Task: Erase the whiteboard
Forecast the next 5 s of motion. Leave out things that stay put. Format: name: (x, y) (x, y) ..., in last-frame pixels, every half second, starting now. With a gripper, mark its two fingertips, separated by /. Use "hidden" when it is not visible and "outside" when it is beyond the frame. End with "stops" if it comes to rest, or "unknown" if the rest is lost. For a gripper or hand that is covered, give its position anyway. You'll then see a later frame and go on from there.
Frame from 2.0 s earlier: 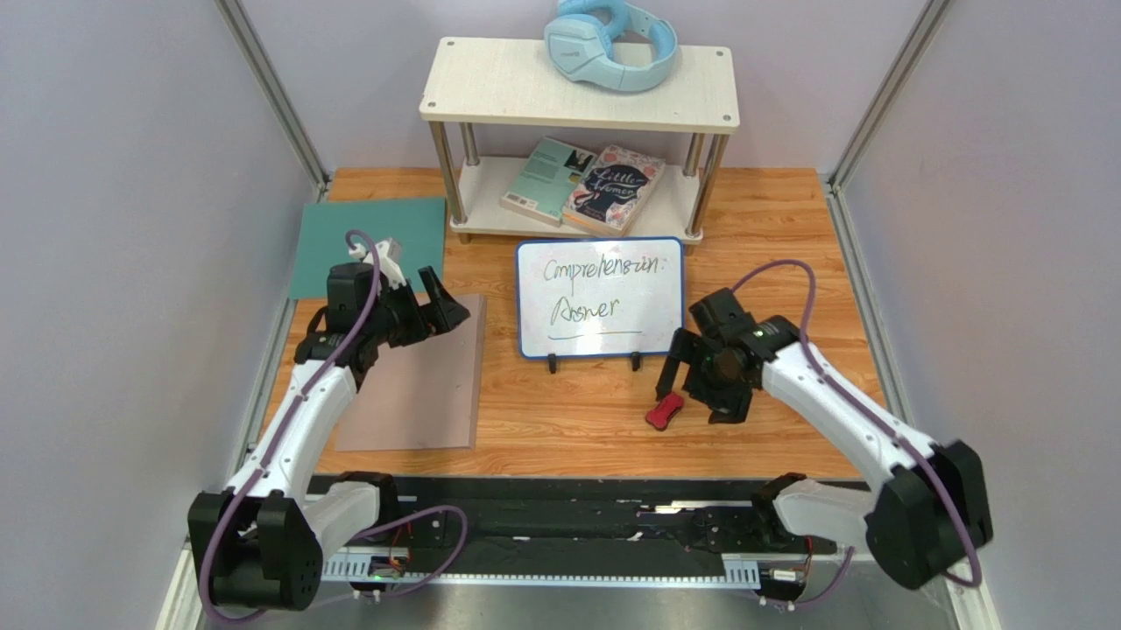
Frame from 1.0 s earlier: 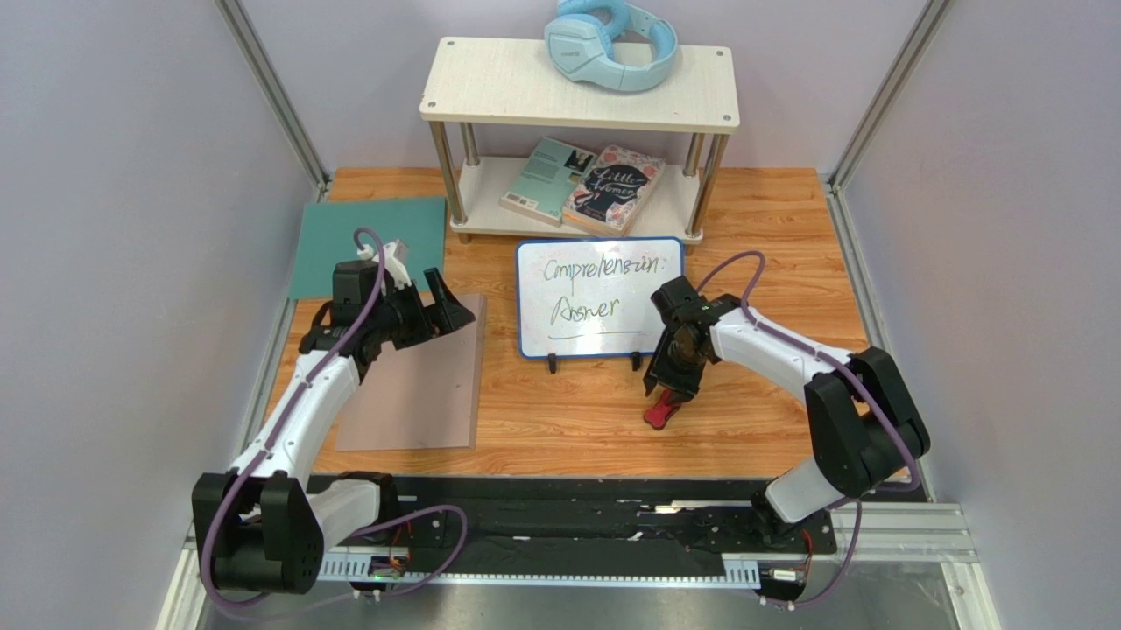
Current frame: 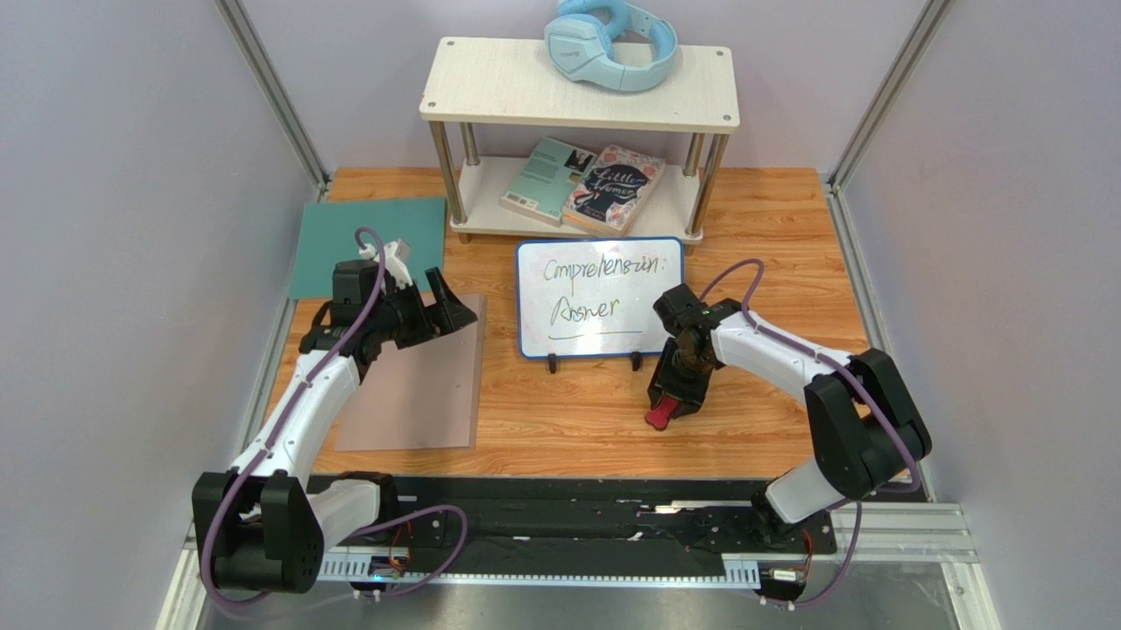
red eraser: (664, 409) (664, 409) (665, 400) (649, 317) (623, 281) (654, 268) (685, 261) (667, 258) (616, 261) (554, 285) (557, 285)
robot's left gripper: (438, 329)/(474, 316) (441, 329)/(476, 317) (450, 313)/(482, 306) (489, 306)/(508, 302) (516, 290)/(529, 290) (540, 297)/(540, 297) stops
robot's right gripper: (654, 406)/(672, 414) (658, 408)/(669, 413) (664, 402)/(665, 403) (650, 322)/(651, 322) (625, 284)/(626, 284) (656, 269)/(657, 269) (686, 263)/(687, 263) (674, 260)/(675, 260) (615, 262)/(616, 262) (555, 287)/(556, 286) (561, 284)/(562, 284)

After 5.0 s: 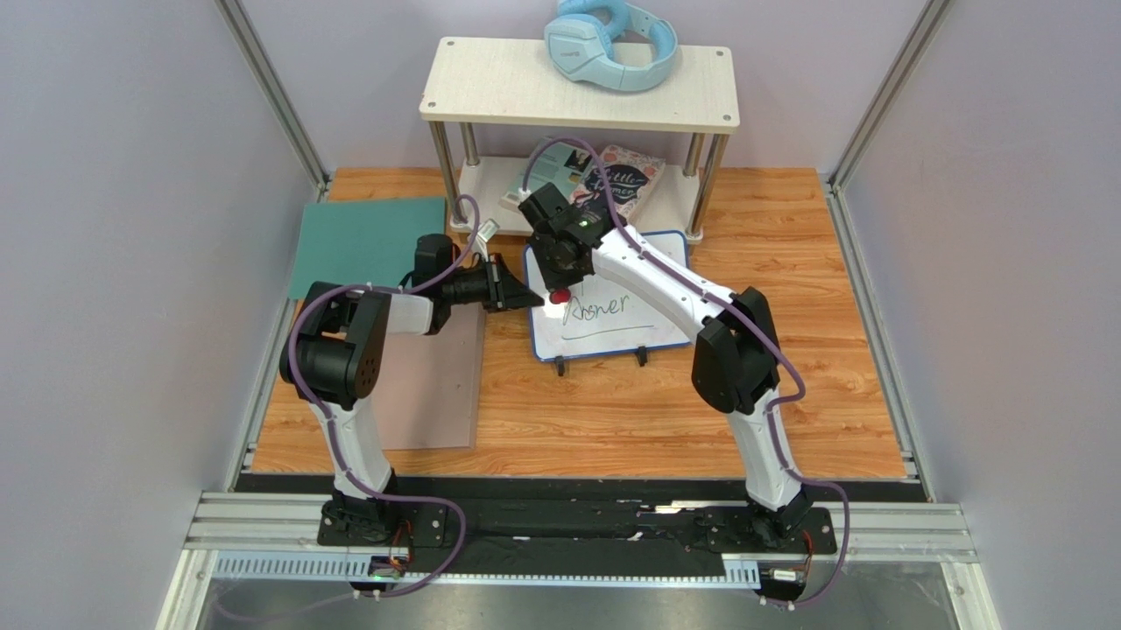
red eraser: (557, 285) (614, 271) (658, 265) (671, 264) (650, 262) (614, 262) (563, 287) (553, 297) (561, 305) (566, 312) (595, 313)
robot's right gripper: (562, 284)/(563, 284) (620, 271)/(620, 271) (667, 264)/(667, 264) (678, 265)/(679, 265) (662, 265)/(663, 265) (618, 259)/(619, 259) (555, 290)/(556, 290) (556, 294)/(557, 294) (558, 302)/(559, 301) (562, 311)/(563, 311) (595, 316)/(596, 315)

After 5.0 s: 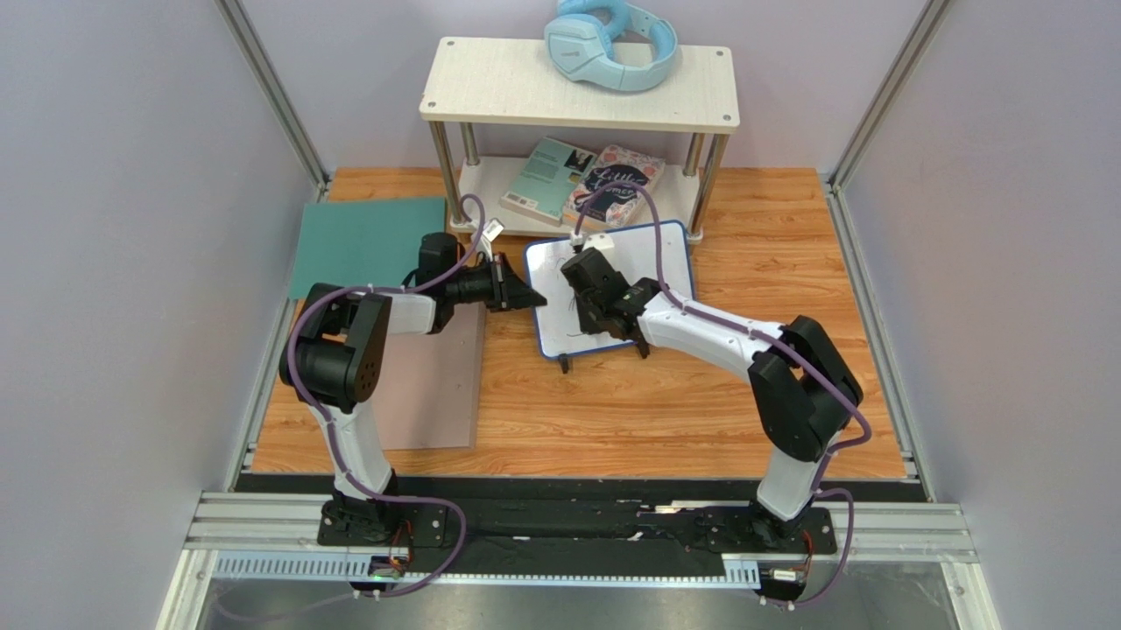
red eraser: (595, 313) (644, 306) (657, 305) (605, 302) (553, 327) (579, 320) (611, 307) (661, 298) (621, 280) (562, 258) (555, 248)
robot's right gripper: (595, 316)/(596, 315) (648, 305)/(649, 305) (655, 304)/(656, 304) (605, 302)/(606, 301) (552, 327)/(552, 326) (580, 325)/(581, 324) (615, 303)/(616, 303) (673, 304)/(673, 304) (615, 279)/(616, 279) (563, 249)/(564, 249) (552, 233)/(553, 232)

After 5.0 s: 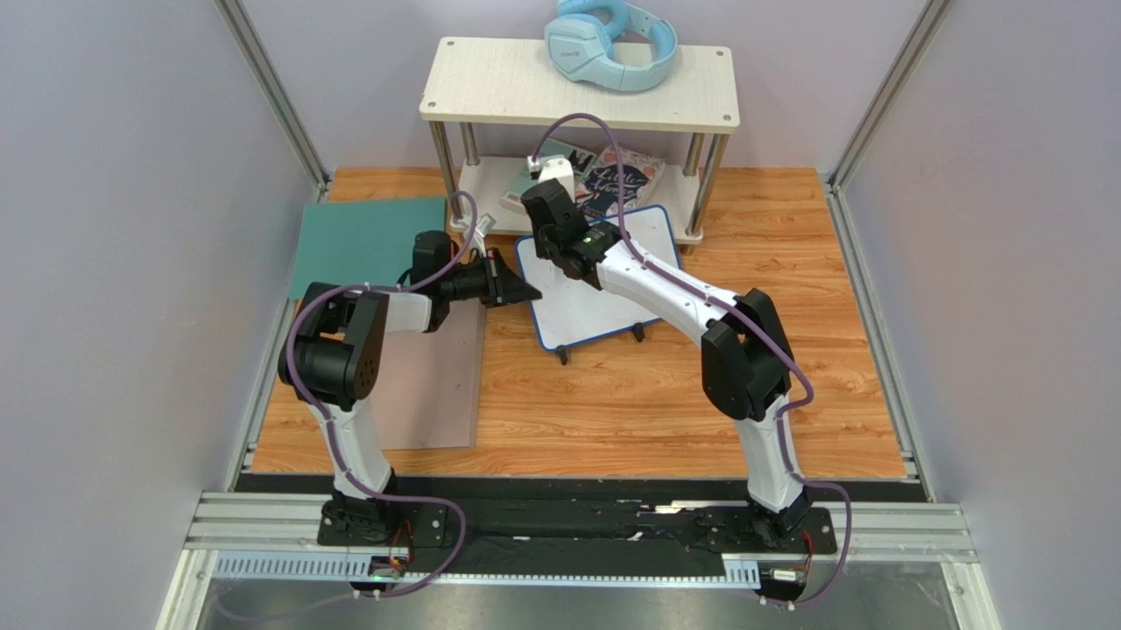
red eraser: (555, 248) (550, 248) (540, 279) (558, 287) (593, 316) (631, 327) (650, 342) (658, 368) (669, 387) (684, 387) (687, 383)
blue-framed whiteboard: (599, 278) (599, 278) (601, 278) (601, 278) (601, 278) (601, 280) (593, 281) (588, 285) (580, 289) stops
robot's left gripper: (541, 295)/(541, 295) (541, 295)/(541, 295) (541, 297)/(541, 297) (541, 297)/(541, 297) (541, 297)/(541, 297) (542, 299)/(542, 299) (537, 301)/(537, 301) (528, 308)/(528, 308) (519, 318)/(520, 318) (495, 318)/(511, 319) (479, 310)/(505, 314)
robot's right gripper: (553, 233)/(554, 233) (545, 234)/(546, 233) (545, 268)/(546, 268) (558, 283)/(559, 283) (594, 314)/(595, 314) (631, 329)/(632, 329) (654, 343)/(655, 343) (656, 362)/(657, 362) (648, 393)/(670, 390) (635, 381)/(679, 376) (630, 368)/(630, 368)

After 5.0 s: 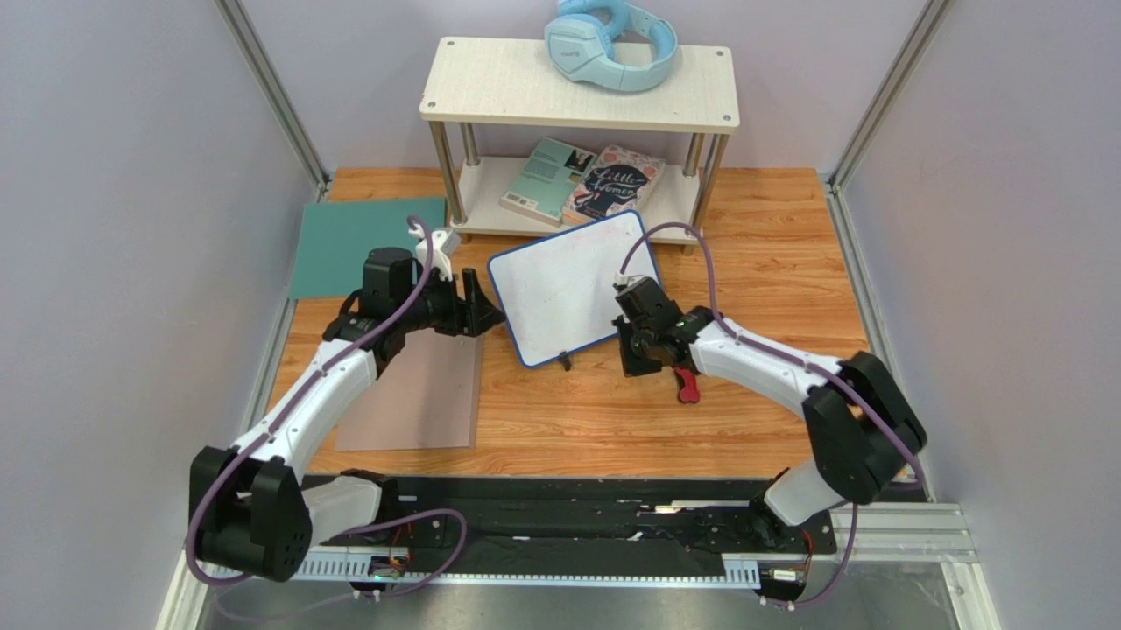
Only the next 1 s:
robot's left gripper: (478, 312)/(504, 315) (457, 311)/(494, 315) (451, 309)/(491, 312)
robot's right gripper: (626, 368)/(626, 368) (576, 358)/(576, 358) (564, 362)/(564, 362)

